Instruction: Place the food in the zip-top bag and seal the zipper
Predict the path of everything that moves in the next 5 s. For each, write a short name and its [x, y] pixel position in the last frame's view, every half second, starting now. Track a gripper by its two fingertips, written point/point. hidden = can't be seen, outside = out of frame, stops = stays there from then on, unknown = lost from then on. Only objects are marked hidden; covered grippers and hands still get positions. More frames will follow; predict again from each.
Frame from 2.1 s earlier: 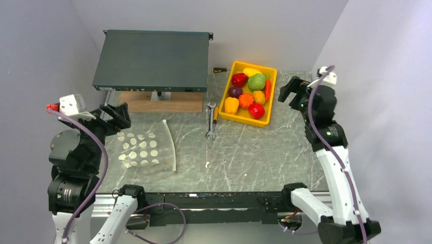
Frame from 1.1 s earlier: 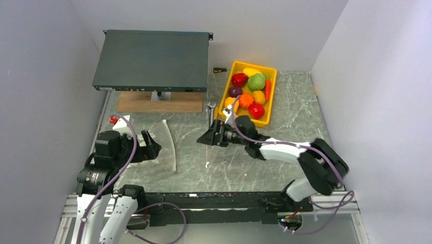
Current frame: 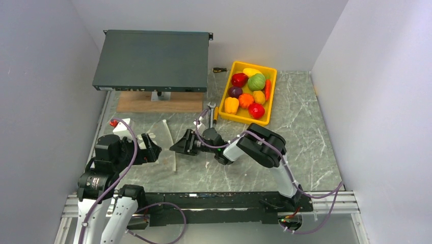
clear zip-top bag with white dots: [146, 147] [144, 146] [145, 146] [161, 139] [173, 134] [165, 138] [158, 139] [152, 140] [148, 142] stops
robot's left gripper: [141, 149]/[160, 148] [141, 149]/[160, 148] [141, 149]/[160, 148] [142, 149]/[161, 148] [141, 149]/[160, 148] [145, 146]/[160, 144] [151, 145]/[156, 144] [149, 146]/[154, 145] [149, 146]/[149, 146] [148, 146]/[148, 146] [144, 147]/[146, 146]
robot's right gripper: [170, 149]/[175, 151] [165, 147]/[169, 149] [164, 152]/[165, 153] [173, 146]/[173, 146] [176, 140]/[176, 140] [161, 163]/[161, 163] [156, 162]/[156, 162] [151, 159]/[151, 159] [153, 160]/[168, 150] [152, 145]/[167, 138] [157, 151]/[157, 151]

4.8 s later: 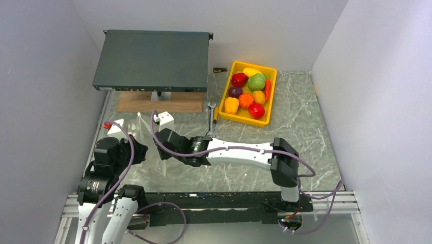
red tomato: [256, 111] [256, 111] [256, 111] [256, 111] [256, 111] hidden hidden hidden hidden [199, 151] [177, 150]
robot's right gripper: [159, 148]/[159, 148] [155, 151]/[155, 151] [185, 149]/[185, 149] [171, 153]/[176, 152] [182, 139]/[199, 131] [241, 104]/[261, 107] [247, 107]/[265, 107] [251, 111]/[265, 111] [249, 102]/[265, 104] [206, 150]/[216, 142] [161, 158]/[172, 143]

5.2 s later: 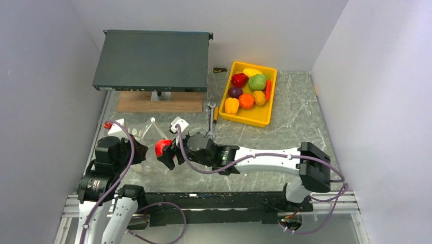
red tomato: [165, 150] [156, 151] [144, 153] [140, 154] stops
yellow bell pepper: [232, 105] [232, 105] [232, 105] [232, 105] [232, 105] [232, 105] [232, 105] [229, 113] [224, 127] [202, 136] [176, 145]
robot's right gripper: [158, 157]/[171, 143] [152, 158]/[167, 143] [161, 153]/[177, 138] [224, 111]/[243, 112] [231, 101]/[248, 105] [225, 106]/[241, 109] [227, 106]/[236, 108] [230, 101]/[241, 103] [224, 123]/[234, 123] [187, 162]/[196, 154] [152, 157]/[162, 147]

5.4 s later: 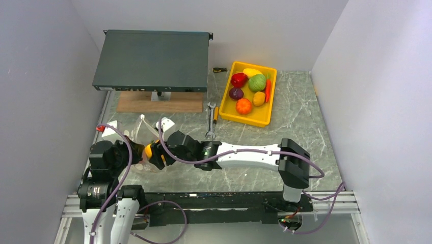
yellow bell pepper: [153, 152] [143, 160] stops
small orange pumpkin: [244, 106] [244, 106] [244, 106] [244, 106] [243, 106] [243, 105] [224, 126] [194, 154] [165, 156] [154, 150] [149, 146]
robot's right gripper: [151, 159]/[162, 150] [146, 159]/[163, 146] [187, 134]/[204, 126] [241, 103]/[257, 109] [238, 102]/[252, 109] [241, 104]/[247, 107] [234, 109]/[241, 111] [193, 163]/[199, 160] [163, 155]/[171, 149] [151, 150]/[160, 146] [147, 149]/[156, 145]

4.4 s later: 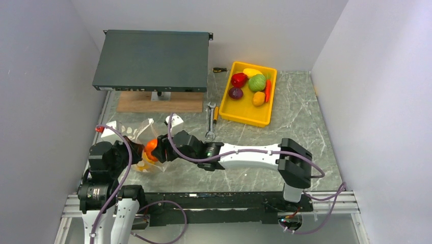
small orange pumpkin: [155, 150] [150, 147] [149, 144] stops
purple onion: [236, 93] [236, 93] [236, 93] [236, 93] [236, 93] [236, 93] [236, 93] [236, 93] [236, 93] [237, 93] [230, 107]
robot's right gripper: [153, 151]/[162, 147] [146, 149]/[156, 145] [144, 145]/[156, 141] [144, 146]/[161, 140] [166, 150]/[180, 142] [219, 135]/[236, 133] [237, 110]/[254, 113] [235, 94]/[249, 102] [231, 91]/[243, 99] [234, 93]/[241, 98] [235, 104]/[244, 106]

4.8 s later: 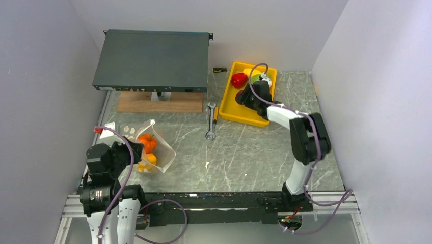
clear zip-top bag with white dots: [146, 147] [146, 147] [146, 147] [146, 148] [145, 149] [140, 144] [127, 140] [138, 147] [146, 148] stops
red tomato: hidden hidden hidden hidden hidden hidden hidden [140, 153] [150, 152] stops
yellow bell pepper: [146, 162] [146, 162] [146, 162] [145, 162] [142, 163] [139, 161] [125, 163] [144, 165] [158, 162] [164, 160] [164, 160]
small orange pumpkin: [147, 144] [147, 144] [147, 144] [147, 144] [148, 144] [143, 142] [118, 139] [130, 138] [142, 142] [145, 146] [144, 148]
purple onion: [242, 98] [205, 128] [175, 147] [160, 151] [157, 156] [153, 152] [135, 148] [136, 145] [144, 146] [145, 148] [144, 150]
robot's left gripper: [142, 144]/[142, 144] [142, 144]/[142, 144] [142, 144]/[142, 144] [142, 144]/[142, 144] [142, 144]/[142, 144] [142, 144]/[142, 144] [125, 137]/[125, 137] [131, 143]/[131, 143] [135, 152]/[135, 152] [134, 150]/[134, 150] [136, 149]/[136, 149]
robot's right gripper: [238, 99]/[246, 102] [209, 140]/[219, 137] [171, 151]/[181, 142] [156, 159]/[171, 143] [161, 157]/[176, 144] [174, 151]/[176, 149] [146, 136]/[146, 136] [156, 144]/[156, 144] [158, 142]/[158, 142] [158, 144]/[169, 136] [221, 112]/[237, 109]

